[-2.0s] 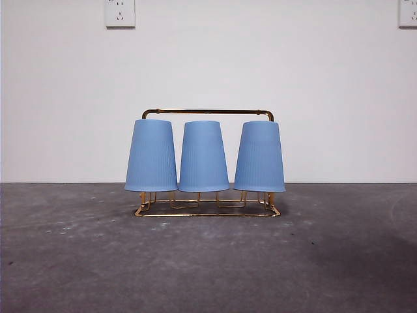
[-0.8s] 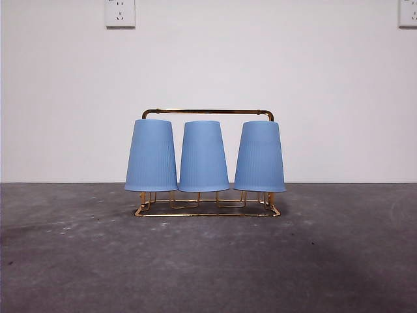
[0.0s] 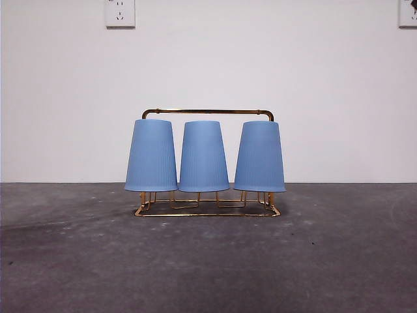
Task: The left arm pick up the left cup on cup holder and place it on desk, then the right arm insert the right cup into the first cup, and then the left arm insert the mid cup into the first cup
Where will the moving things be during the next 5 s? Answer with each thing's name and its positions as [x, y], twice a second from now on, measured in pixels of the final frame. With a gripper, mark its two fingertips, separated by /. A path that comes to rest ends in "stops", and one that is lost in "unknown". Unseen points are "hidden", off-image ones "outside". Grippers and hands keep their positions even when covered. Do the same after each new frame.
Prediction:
blue ribbed cup: [260, 156] [260, 156] [260, 156] [261, 156] [262, 156] [262, 148] [273, 86] [260, 39] [226, 52] [209, 138] [190, 212]
right black gripper: outside [362, 0]/[399, 19] [284, 16]/[325, 44] [252, 85]/[292, 99] [244, 125]/[284, 131] [242, 128]/[280, 131] [254, 63]/[295, 69] [241, 12]/[288, 20] [205, 20]/[257, 27] [179, 101]/[241, 105] [152, 175]/[218, 166]

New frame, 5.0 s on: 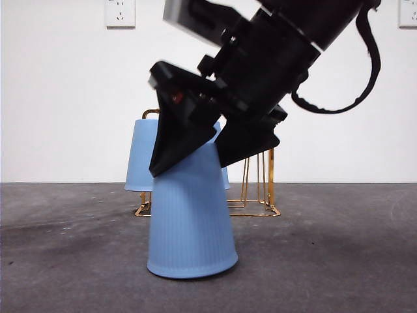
blue ribbed cup: [152, 156] [152, 156] [152, 156] [152, 156] [152, 156] [152, 156] [153, 147] [151, 117] [148, 60] [152, 22] [186, 70]
left black gripper: outside outside [33, 29]/[78, 2] [100, 72]/[152, 54] [119, 102]/[170, 98] [129, 135]/[176, 136] [134, 131]/[172, 133] [131, 101]/[168, 102] outside outside [154, 49]/[211, 32]
right black gripper: [152, 175]/[218, 166] [136, 171]/[220, 163] [195, 0]/[271, 23] outside outside outside outside outside outside outside outside

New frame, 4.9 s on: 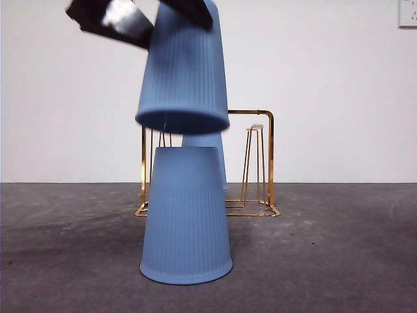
blue ribbed cup: [185, 68] [190, 86] [188, 105] [186, 145] [185, 191] stops
left black gripper: [152, 47]/[210, 29] [161, 66]/[216, 54] [160, 83]/[215, 75] [161, 112]/[216, 107] [166, 108]/[221, 94] [153, 52]/[208, 16] outside outside outside outside outside
right black gripper: outside outside outside outside outside outside [221, 11]/[269, 32] [187, 63]/[237, 78] [174, 106]/[225, 115] [175, 129]/[224, 134] [181, 135]/[220, 138]

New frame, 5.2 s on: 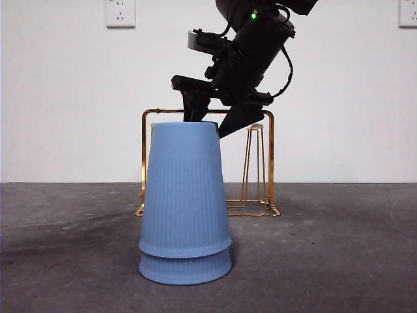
blue ribbed cup: [199, 156] [197, 152] [198, 98] [201, 46] [189, 15] [179, 47] [182, 107] [184, 164] stops
right black gripper: [185, 136]/[218, 138] [184, 130]/[216, 132] [185, 75]/[218, 80] [187, 36]/[222, 44] outside [155, 32]/[210, 46] [170, 22]/[230, 39] [196, 7]/[262, 27] outside outside outside

